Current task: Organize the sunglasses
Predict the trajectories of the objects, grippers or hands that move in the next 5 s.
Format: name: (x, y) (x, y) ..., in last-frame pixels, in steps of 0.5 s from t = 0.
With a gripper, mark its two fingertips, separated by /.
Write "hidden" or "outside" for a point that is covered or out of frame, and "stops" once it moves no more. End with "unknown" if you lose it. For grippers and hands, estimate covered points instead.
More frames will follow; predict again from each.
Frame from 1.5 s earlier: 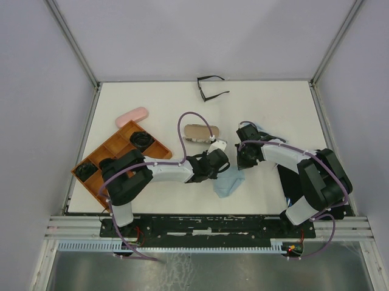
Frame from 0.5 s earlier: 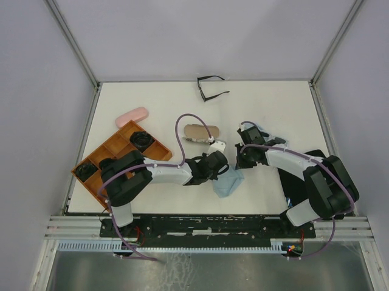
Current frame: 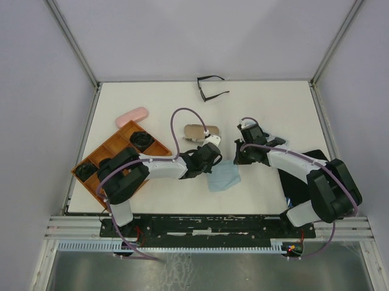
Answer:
robot's left gripper: (207, 163)/(207, 163) (209, 157)/(209, 157) (211, 163)/(211, 163) (211, 168)/(211, 168) (211, 171)/(211, 171) (209, 174)/(210, 175) (208, 177)/(211, 180) (205, 180)/(208, 183) (204, 172)/(209, 175) (207, 170)/(212, 173) (207, 169)/(212, 171)
robot's right gripper: (235, 162)/(235, 162) (235, 158)/(235, 158) (235, 161)/(235, 161) (237, 167)/(237, 167) (236, 171)/(236, 171) (236, 177)/(236, 177) (235, 181)/(238, 181) (237, 181)/(241, 180) (239, 169)/(246, 170) (237, 172)/(243, 173) (235, 173)/(240, 173)

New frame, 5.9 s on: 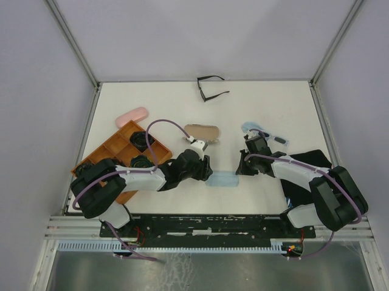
light blue cleaning cloth: (222, 179) (222, 179) (222, 179) (220, 176) (215, 170) (207, 158) (199, 152) (198, 147) (204, 153) (222, 166) (234, 181)
robot's left gripper: (204, 169)/(212, 171) (205, 170)/(212, 172) (209, 171)/(211, 172) (210, 171)/(210, 171) (203, 161)/(203, 161) (193, 152)/(193, 152) (190, 138)/(190, 138) (189, 141)/(189, 141) (198, 148)/(198, 148) (219, 158)/(219, 158) (234, 173)/(234, 173)
robot's right gripper: (237, 173)/(237, 173) (237, 173)/(237, 173) (237, 173)/(237, 173) (237, 174)/(237, 174) (230, 166)/(230, 166) (219, 151)/(219, 151) (216, 135)/(216, 135) (218, 146)/(219, 146) (230, 146)/(232, 146) (245, 151)/(247, 151) (251, 156)/(253, 156)

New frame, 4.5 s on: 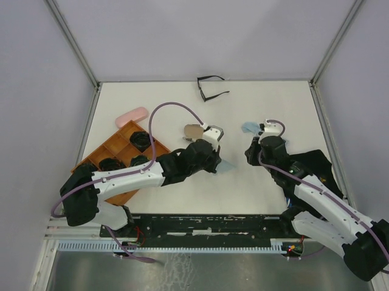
light blue cleaning cloth: (224, 167) (235, 182) (231, 183) (227, 183) (222, 181) (219, 179) stops
robot's left gripper: (220, 159)/(220, 159) (234, 175)/(234, 175) (227, 186)/(227, 186) (218, 173)/(218, 173) (208, 171)/(208, 171) (206, 170)/(206, 170) stops
robot's right gripper: (246, 152)/(248, 152) (251, 156)/(253, 156) (249, 159)/(251, 159) (246, 162)/(248, 162) (238, 166)/(244, 166) (233, 171)/(240, 170) (230, 173)/(237, 173) (229, 171)/(235, 171) stops

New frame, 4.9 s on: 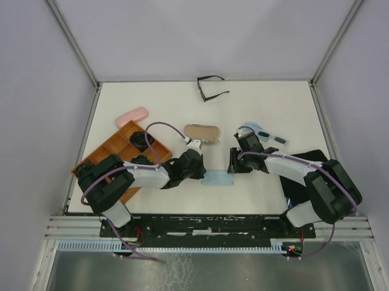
light blue cleaning cloth: (218, 178) (218, 178) (218, 178) (211, 162) (203, 143) (202, 134) stops
robot's left gripper: (205, 171)/(205, 171) (205, 171)/(205, 171) (204, 171)/(204, 171) (199, 164)/(199, 164) (190, 139)/(190, 139) (188, 128)/(188, 128) stops
robot's right gripper: (228, 171)/(234, 171) (227, 172)/(231, 172) (229, 171)/(229, 171) (223, 162)/(223, 162) (210, 134)/(210, 134) (210, 128)/(210, 128) (214, 128)/(214, 128) (215, 129)/(215, 129) (215, 129)/(215, 129) (214, 126)/(214, 126) (213, 125)/(214, 125)

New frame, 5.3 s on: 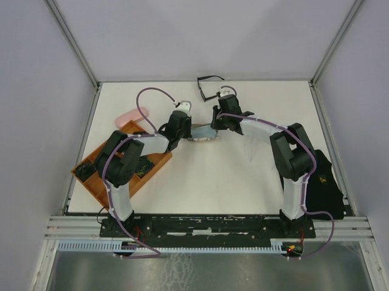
robot's left gripper: (189, 128)/(189, 128) (190, 125)/(190, 125) (189, 124)/(189, 124) (187, 124)/(191, 124) (185, 118)/(191, 119) (174, 130)/(181, 129) (169, 137)/(176, 136) stops
robot's right gripper: (213, 125)/(215, 125) (213, 125)/(215, 125) (212, 127)/(217, 126) (213, 129)/(219, 128) (215, 123)/(222, 123) (213, 110)/(217, 110) (214, 119)/(218, 119) (214, 127)/(218, 127) (215, 135)/(219, 135) (228, 133)/(236, 133) (247, 132)/(257, 134)

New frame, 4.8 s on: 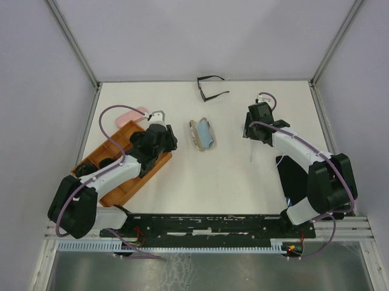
white-framed sunglasses: (269, 149) (269, 149) (269, 149) (266, 148) (257, 153) (245, 165) (239, 169) stops
robot's right gripper: (247, 133)/(258, 135) (245, 125)/(256, 127) (250, 137)/(259, 140) (252, 144)/(252, 144) (239, 141)/(239, 141) (223, 163)/(224, 163) (223, 163)/(227, 163) (236, 152)/(244, 148) (234, 151)/(240, 147) (238, 155)/(242, 152) (238, 156)/(241, 154)

